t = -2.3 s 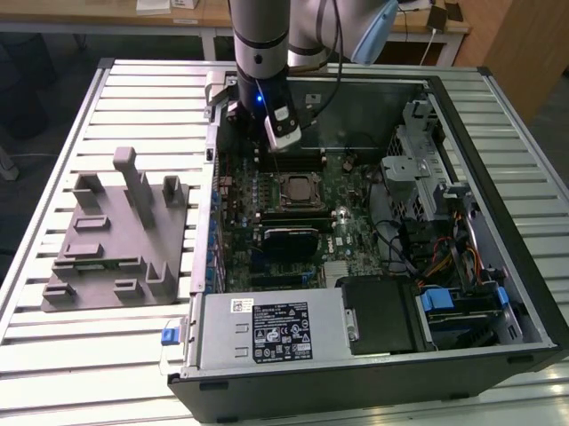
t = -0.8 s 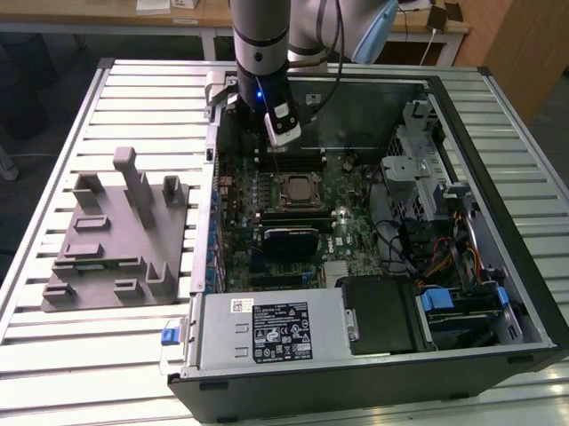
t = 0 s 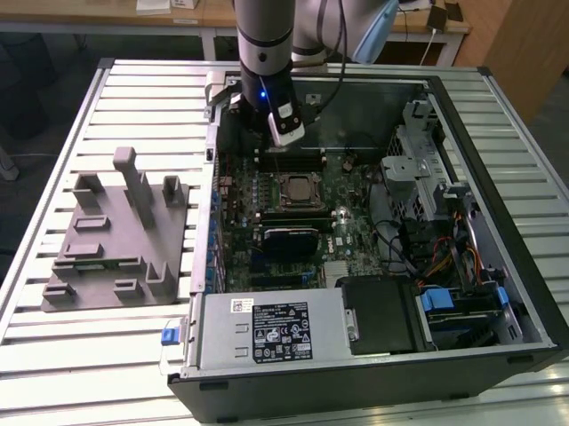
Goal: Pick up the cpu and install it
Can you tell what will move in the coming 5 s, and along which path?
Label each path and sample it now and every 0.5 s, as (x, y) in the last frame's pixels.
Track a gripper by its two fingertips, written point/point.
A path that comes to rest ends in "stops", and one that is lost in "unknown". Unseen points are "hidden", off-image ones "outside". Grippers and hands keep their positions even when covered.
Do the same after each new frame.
metal CPU socket lever: (276, 160) (279, 159) (284, 160) (290, 162) (295, 164) stops
robot gripper: (264, 147)/(269, 147) (270, 148)/(275, 148) (274, 148)/(280, 148) (276, 148)/(281, 148) (277, 148)/(282, 148) (279, 149)/(284, 149) (282, 150)/(287, 150) (284, 152)/(290, 152) (286, 154)/(291, 154) (288, 157)/(294, 157) (291, 159)/(296, 159)

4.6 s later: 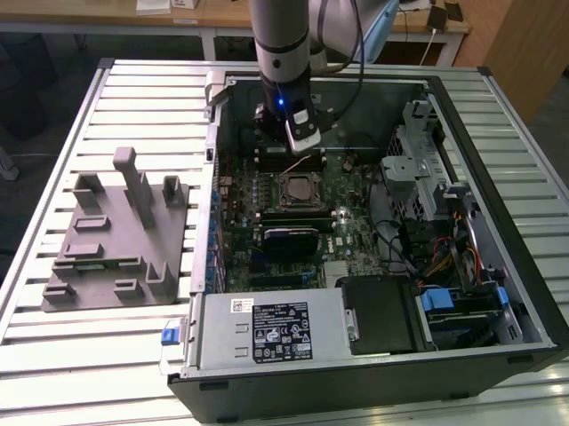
robot gripper: (289, 157)/(294, 157) (291, 160)/(297, 160) (294, 162)/(299, 162) (295, 164)/(300, 164) (296, 164)/(301, 164) (296, 165)/(301, 165) (297, 165)/(302, 165) stops

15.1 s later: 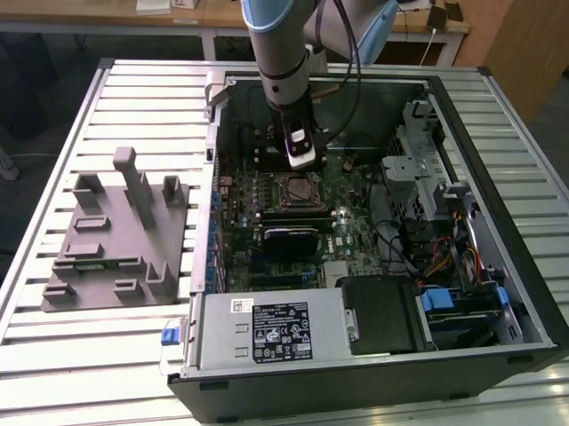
robot gripper: (300, 177)/(305, 177) (300, 177)/(305, 177) (300, 177)/(305, 177) (300, 175)/(305, 175) (300, 170)/(305, 170) (300, 165)/(305, 165) (300, 162)/(305, 162) (300, 161)/(305, 161) (299, 161)/(305, 161) (298, 164)/(304, 164) (297, 169)/(302, 169)

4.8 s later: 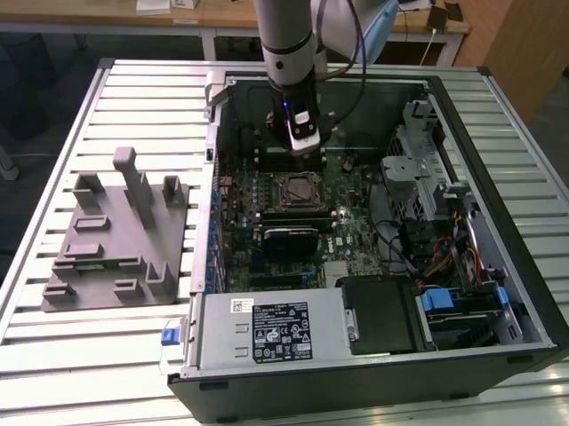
robot gripper: (298, 166)/(303, 166) (296, 172)/(301, 172) (295, 177)/(300, 177) (294, 179)/(300, 179) (294, 180)/(300, 180) (295, 181)/(301, 181) stops

